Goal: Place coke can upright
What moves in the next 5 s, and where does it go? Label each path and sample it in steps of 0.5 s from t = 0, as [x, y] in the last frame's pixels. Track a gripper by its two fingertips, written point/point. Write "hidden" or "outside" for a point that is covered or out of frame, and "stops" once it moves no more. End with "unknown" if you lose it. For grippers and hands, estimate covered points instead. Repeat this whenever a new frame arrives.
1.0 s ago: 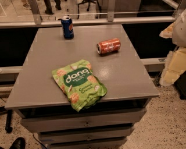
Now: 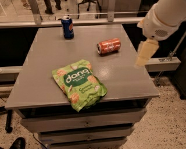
red coke can: [109, 46] [109, 46] [109, 46] [109, 46] [109, 47] [109, 47] [109, 46] [109, 45] [108, 42] [109, 33] [109, 30]
robot gripper: [138, 66]/[141, 44] [123, 57]/[125, 38] [114, 54]/[115, 36] [112, 55]/[113, 39] [109, 56]/[110, 41] [106, 57]/[107, 43] [104, 56]/[105, 44] [104, 53]/[105, 43] [102, 49]/[103, 40] [101, 39]/[102, 30] [101, 33]/[102, 25]

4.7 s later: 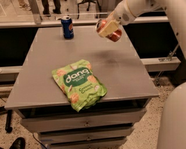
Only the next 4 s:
red coke can: [109, 30] [108, 30] [110, 33] [113, 39] [115, 44] [116, 44] [115, 44] [114, 43] [116, 42]
robot gripper: [100, 35]/[101, 26] [101, 32]/[102, 24] [103, 33]/[105, 26] [107, 37]/[109, 31] [110, 41]/[113, 36] [111, 41]/[114, 36] [113, 44]/[116, 37] [117, 47]/[122, 38] [125, 52]/[133, 38]

